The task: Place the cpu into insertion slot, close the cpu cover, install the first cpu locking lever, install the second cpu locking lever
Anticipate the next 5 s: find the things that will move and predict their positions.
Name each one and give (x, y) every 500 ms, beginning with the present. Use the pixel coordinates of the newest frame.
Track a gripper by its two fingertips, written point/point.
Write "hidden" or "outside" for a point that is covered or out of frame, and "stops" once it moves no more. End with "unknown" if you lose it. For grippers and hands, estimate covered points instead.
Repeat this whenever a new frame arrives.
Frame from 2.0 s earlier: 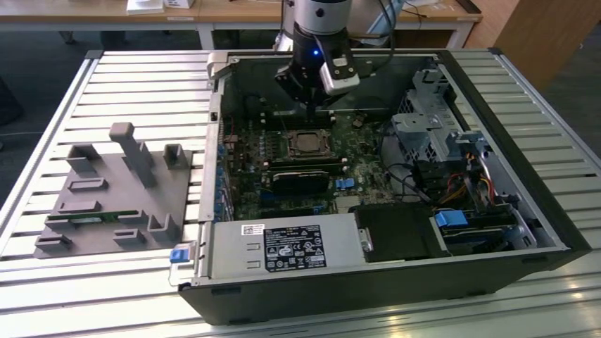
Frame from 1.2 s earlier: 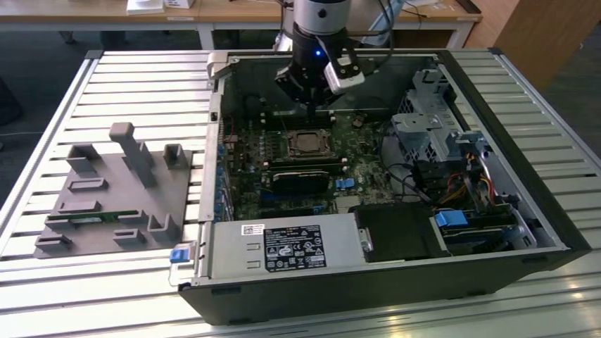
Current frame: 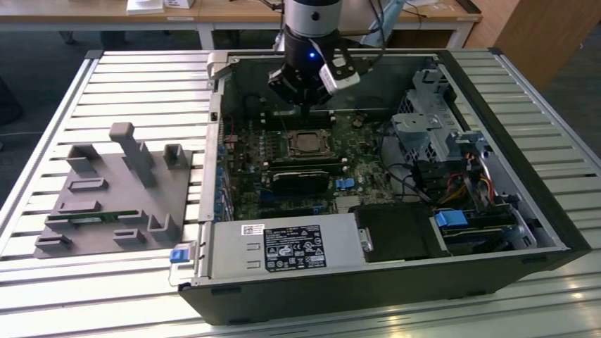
gripper: (305, 124)/(304, 124) (296, 124)/(296, 124) (294, 125)/(294, 125) (288, 125)/(288, 125) (281, 126)/(281, 126) (275, 125)/(275, 125) (273, 123)/(272, 123) (272, 121)/(271, 121) (272, 119)/(271, 119) (272, 118)/(272, 118) (278, 117)/(277, 117)

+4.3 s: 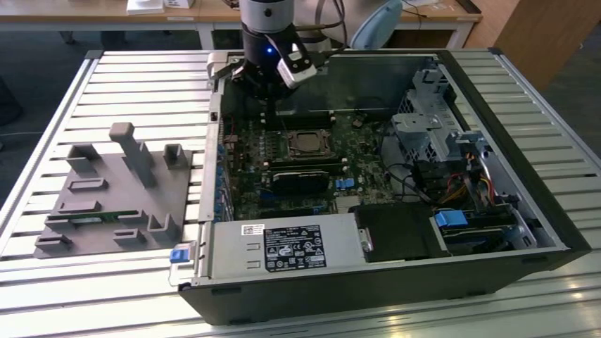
first metal CPU locking lever: (283, 121) (287, 122) (292, 122) (297, 123) (301, 124) stops
gripper: (272, 118)/(271, 118) (275, 117)/(275, 117) (283, 117)/(283, 117) (293, 117)/(293, 118) (297, 118)/(297, 118) (297, 118)/(297, 118) (298, 119)/(298, 119) (301, 121)/(300, 121) (302, 122)/(302, 122) stops

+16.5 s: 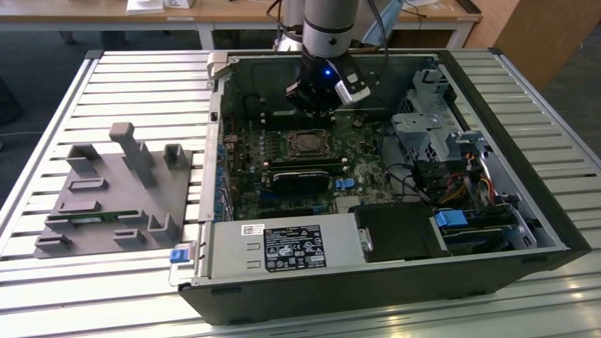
gripper: (314, 128)/(314, 128) (314, 128)/(314, 128) (314, 129)/(314, 129) (315, 130)/(314, 130) (315, 132)/(315, 132) (316, 139)/(316, 139) (317, 141)/(317, 141) (317, 139)/(317, 139) (318, 136)/(317, 136) (318, 139)/(318, 139) (320, 144)/(319, 145)

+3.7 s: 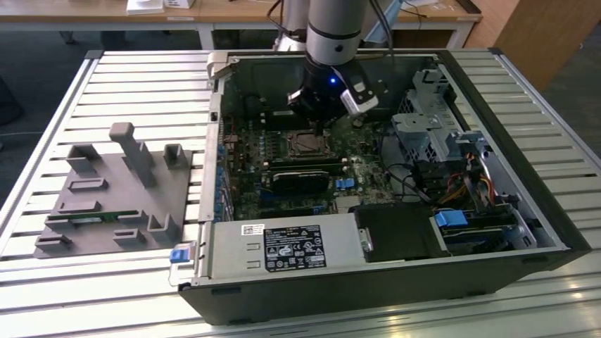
gripper: (317, 137)/(317, 137) (318, 136)/(318, 136) (319, 141)/(319, 141) (320, 146)/(320, 146) (320, 149)/(320, 149) (320, 148)/(320, 148) (320, 150)/(320, 150) (312, 151)/(312, 151) (308, 152)/(308, 152) (308, 154)/(308, 154) (303, 155)/(303, 155)

